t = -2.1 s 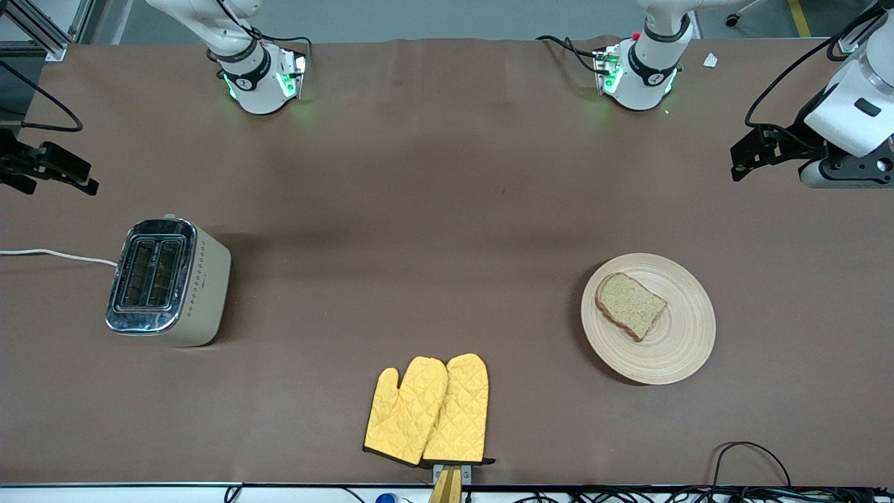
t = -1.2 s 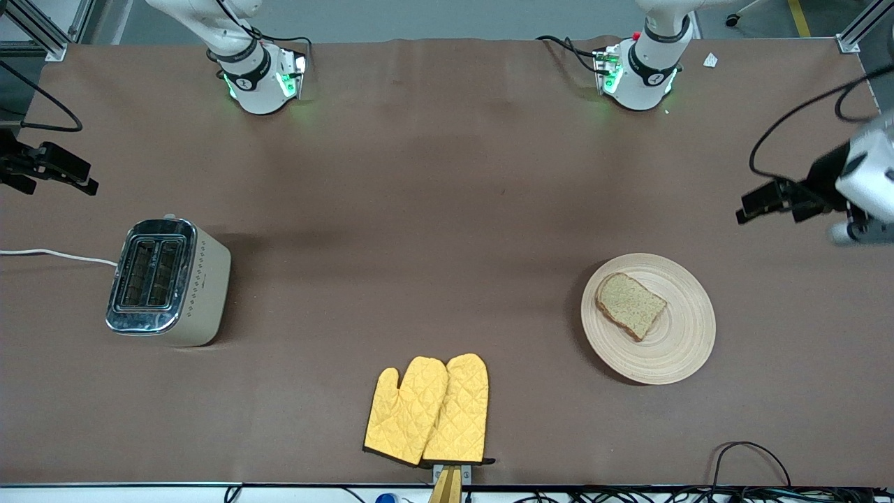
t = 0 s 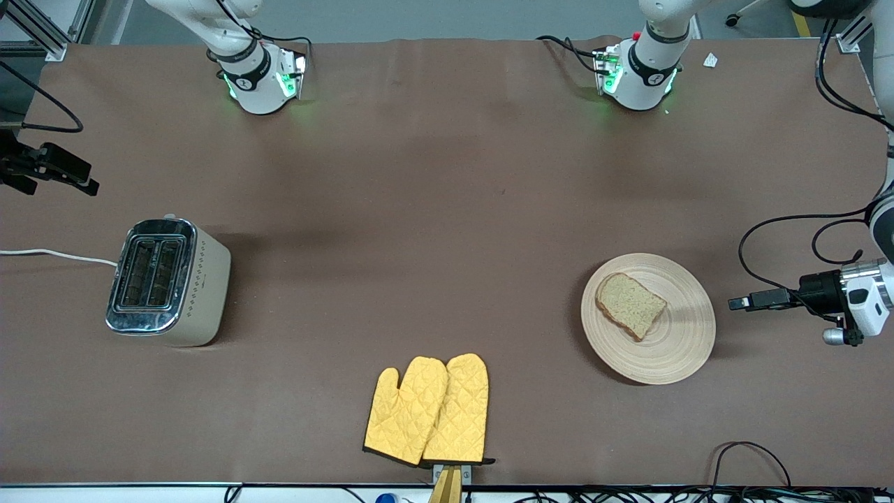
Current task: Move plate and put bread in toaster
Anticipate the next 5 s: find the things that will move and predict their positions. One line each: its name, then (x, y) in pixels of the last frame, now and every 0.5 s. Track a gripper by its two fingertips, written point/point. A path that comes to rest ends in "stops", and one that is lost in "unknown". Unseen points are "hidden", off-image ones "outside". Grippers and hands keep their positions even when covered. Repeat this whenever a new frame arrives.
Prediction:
round wooden plate: (648, 319) (648, 319) (648, 319) (645, 319) (634, 319) (570, 318) (476, 312) (424, 297) (420, 288) stops
slice of bread: (630, 305) (630, 305) (630, 305) (627, 305) (617, 305) (556, 301) (465, 296) (414, 282) (411, 274) stops
robot's left gripper: (731, 305)/(745, 307) (723, 313)/(732, 318) (704, 316)/(708, 319) (696, 318)/(696, 318) (686, 320)/(687, 321) (625, 325)/(626, 327) (526, 322)/(528, 324) (468, 298)/(470, 300) (465, 291)/(471, 294) (511, 327)/(527, 329) (637, 369)/(662, 370)
robot's right gripper: (37, 190)/(95, 191) (37, 190)/(95, 191) (39, 190)/(97, 191) (40, 193)/(98, 194) (40, 193)/(97, 194) (37, 193)/(94, 194) (40, 194)/(96, 195) (52, 199)/(108, 199) (55, 200)/(110, 200) (119, 210)/(171, 207) (280, 239)/(326, 241)

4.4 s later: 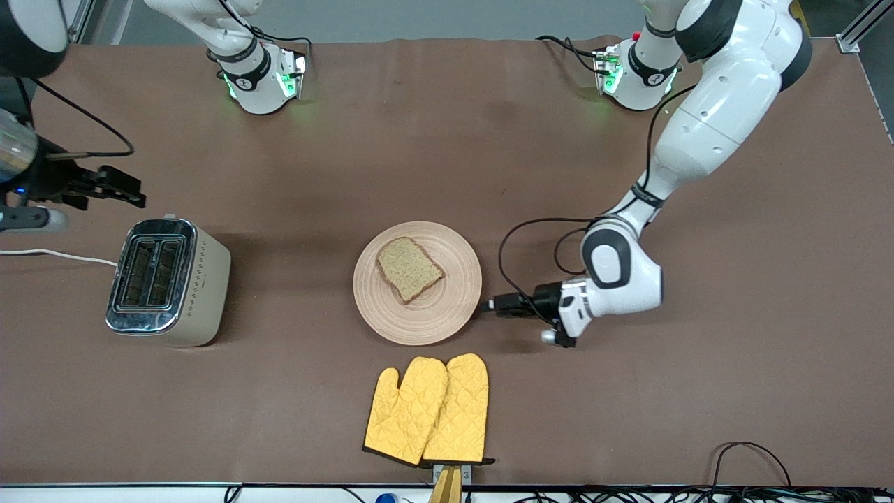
slice of bread: (409, 268) (409, 268) (409, 268) (409, 268) (409, 268) (410, 269) (412, 273) (411, 278) (361, 274) (239, 265) (154, 254)
robot's left gripper: (482, 308)/(496, 312) (607, 362)/(627, 362) (671, 361)/(706, 365) (712, 304)/(760, 309) (734, 235)/(794, 240) (755, 166)/(820, 167) (759, 147)/(824, 147) (756, 148)/(820, 147) (743, 149)/(804, 150) stops
robot's right gripper: (89, 205)/(142, 203) (239, 231)/(286, 232) (348, 253)/(388, 260) (362, 249)/(395, 263) (372, 248)/(400, 263) (377, 254)/(398, 265) (387, 260)/(389, 261) (387, 262)/(389, 263) (329, 264)/(332, 264) (196, 259)/(199, 259) (100, 249)/(104, 249)

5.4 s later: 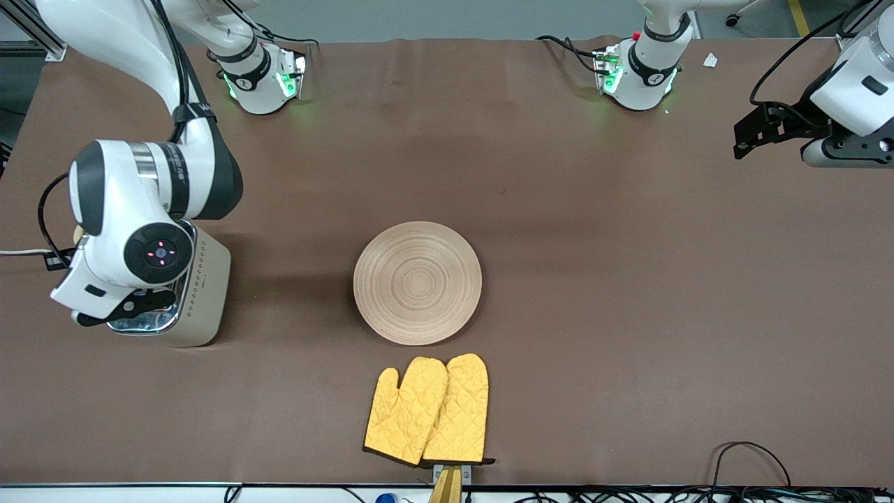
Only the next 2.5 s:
slice of bread: (109, 251) (116, 254) (125, 258) (140, 268) hidden (155, 278)
robot's right gripper: (83, 252)/(87, 252) (98, 263)/(100, 262) (106, 267)/(109, 267) (121, 277)/(126, 276) (115, 280)/(161, 275) (107, 246)/(165, 247)

